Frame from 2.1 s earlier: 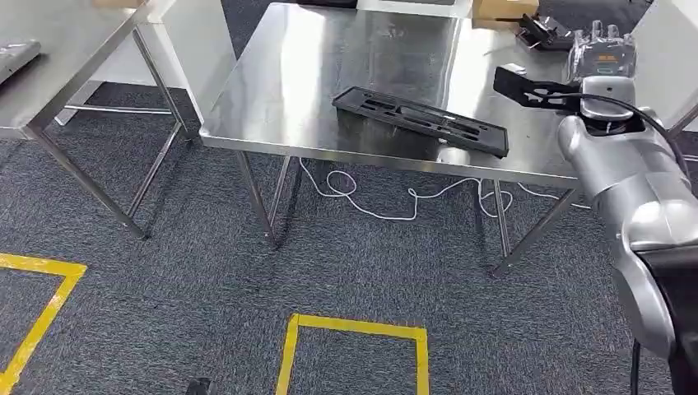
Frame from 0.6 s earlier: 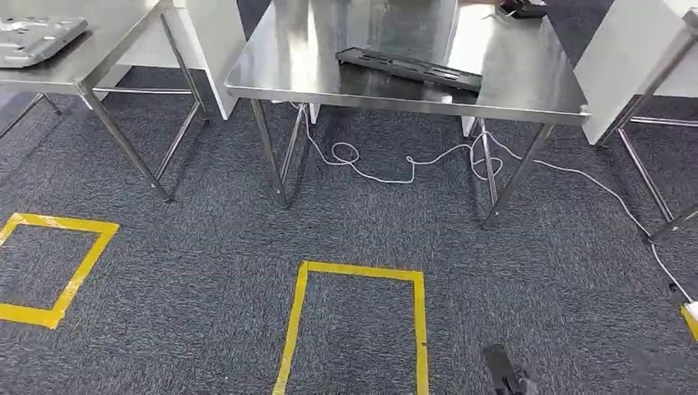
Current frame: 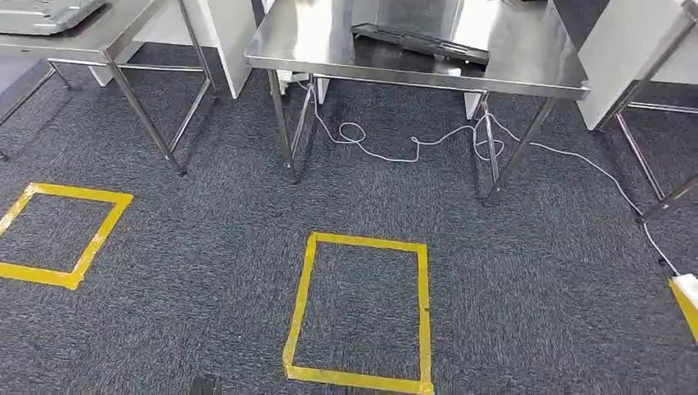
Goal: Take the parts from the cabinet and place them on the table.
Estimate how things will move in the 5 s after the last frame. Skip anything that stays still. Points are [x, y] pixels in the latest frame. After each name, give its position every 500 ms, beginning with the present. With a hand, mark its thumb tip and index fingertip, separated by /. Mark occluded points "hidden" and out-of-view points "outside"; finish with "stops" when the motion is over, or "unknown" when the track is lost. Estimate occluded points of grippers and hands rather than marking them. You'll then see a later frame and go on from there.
human hand with black wristband: outside outside outside outside outside outside outside outside [640, 212]/[647, 217] [571, 172]/[576, 177] [503, 136]/[508, 139]

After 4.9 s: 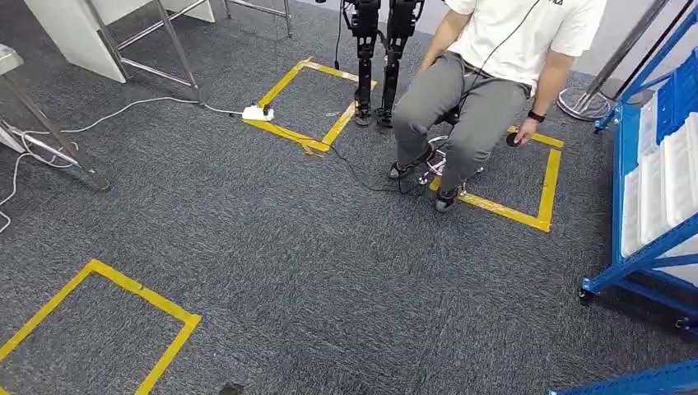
human hand with black wristband: [515, 141]/[520, 144] [453, 119]/[458, 121] [391, 106]/[396, 108] [328, 103]/[334, 104] [267, 111]/[272, 111] [207, 124]/[213, 124] [148, 138]/[155, 137] outside outside outside outside

